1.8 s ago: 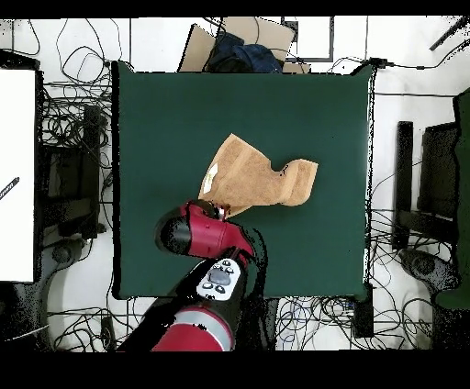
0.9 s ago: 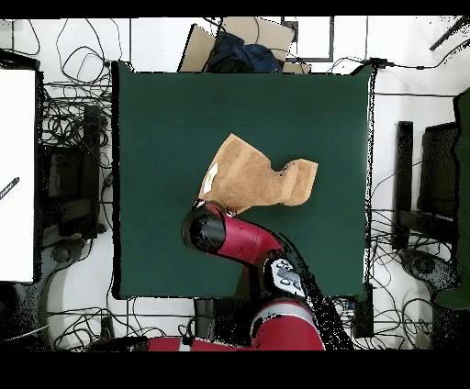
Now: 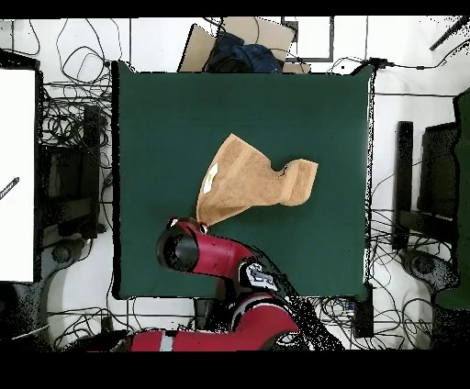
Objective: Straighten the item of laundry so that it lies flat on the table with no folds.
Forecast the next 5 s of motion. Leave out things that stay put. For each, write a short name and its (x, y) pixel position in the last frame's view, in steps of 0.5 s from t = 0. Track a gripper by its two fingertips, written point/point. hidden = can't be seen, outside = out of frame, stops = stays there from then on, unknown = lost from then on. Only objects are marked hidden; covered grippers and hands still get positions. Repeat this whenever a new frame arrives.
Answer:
gripper: (184, 221)/(198, 223) (188, 228)/(201, 231) (188, 228)/(200, 230) (188, 228)/(200, 230) (187, 228)/(200, 230) (184, 223)/(197, 224) (186, 216)/(199, 218) (194, 213)/(207, 215) (196, 210)/(209, 212) (188, 210)/(201, 213) (190, 210)/(203, 212)

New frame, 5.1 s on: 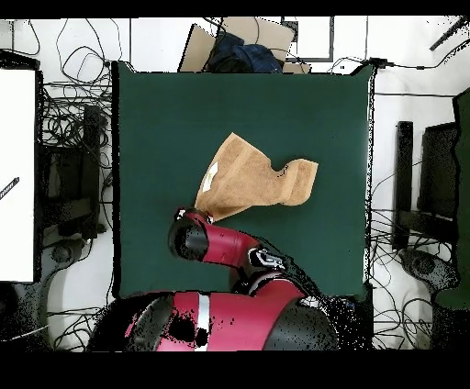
tan towel: (249, 181) (249, 181) (250, 181) (250, 182) (248, 184) (239, 189) stops
gripper: (190, 210)/(203, 212) (193, 210)/(203, 212) (199, 211)/(199, 211) (196, 210)/(196, 210) (184, 206)/(184, 206) (177, 207)/(177, 208) (182, 209)/(182, 209) (178, 208)/(193, 211) (176, 209)/(191, 212) (187, 208)/(201, 212) (226, 199)/(239, 205)

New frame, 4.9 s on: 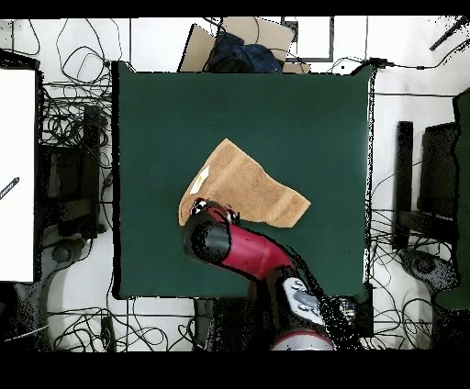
gripper: (212, 201)/(225, 206) (236, 202)/(249, 208) (240, 209)/(254, 215) (240, 212)/(254, 217) (239, 212)/(253, 216) (247, 213)/(261, 217) (270, 208)/(284, 212) (282, 204)/(296, 208) (278, 205)/(292, 209) (274, 210)/(287, 213) (273, 212)/(286, 216)

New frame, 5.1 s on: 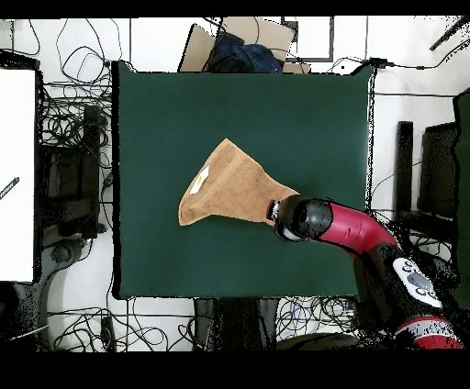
gripper: (274, 212)/(287, 216) (275, 211)/(288, 214) (281, 205)/(294, 209) (288, 194)/(302, 197) (286, 193)/(300, 196) (283, 194)/(297, 197) (280, 191)/(293, 194) (275, 190)/(288, 193) (274, 191)/(287, 193) (274, 190)/(287, 192) (267, 186)/(280, 188)

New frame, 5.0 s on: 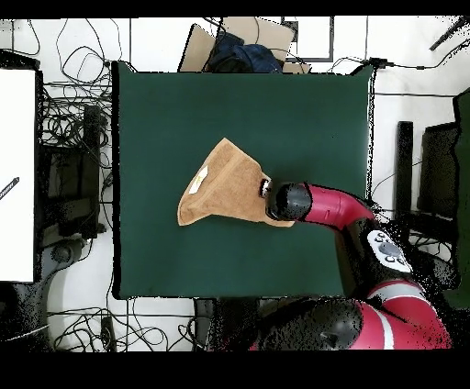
gripper: (268, 187)/(281, 189) (264, 184)/(277, 186) (263, 184)/(276, 185) (263, 184)/(276, 185) (263, 184)/(276, 185) (268, 184)/(268, 184) (268, 184)/(268, 184) (263, 183)/(276, 184) stops

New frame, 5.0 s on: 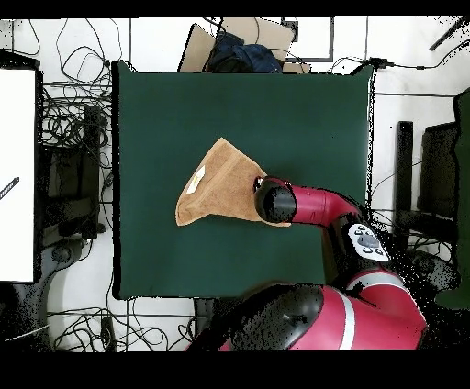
tan towel: (236, 188) (238, 186) (238, 186) (238, 187) (237, 186) (236, 180) (237, 171) (237, 165) (240, 156) (244, 139) (244, 134)
gripper: (265, 182)/(278, 182) (267, 180)/(273, 180) (270, 180)/(270, 180) (271, 181)/(271, 181) (270, 180)/(270, 180) (269, 169)/(269, 169) (266, 150)/(266, 150) (262, 143)/(262, 143) (262, 133)/(262, 133) (266, 118)/(266, 118) (265, 110)/(265, 110)

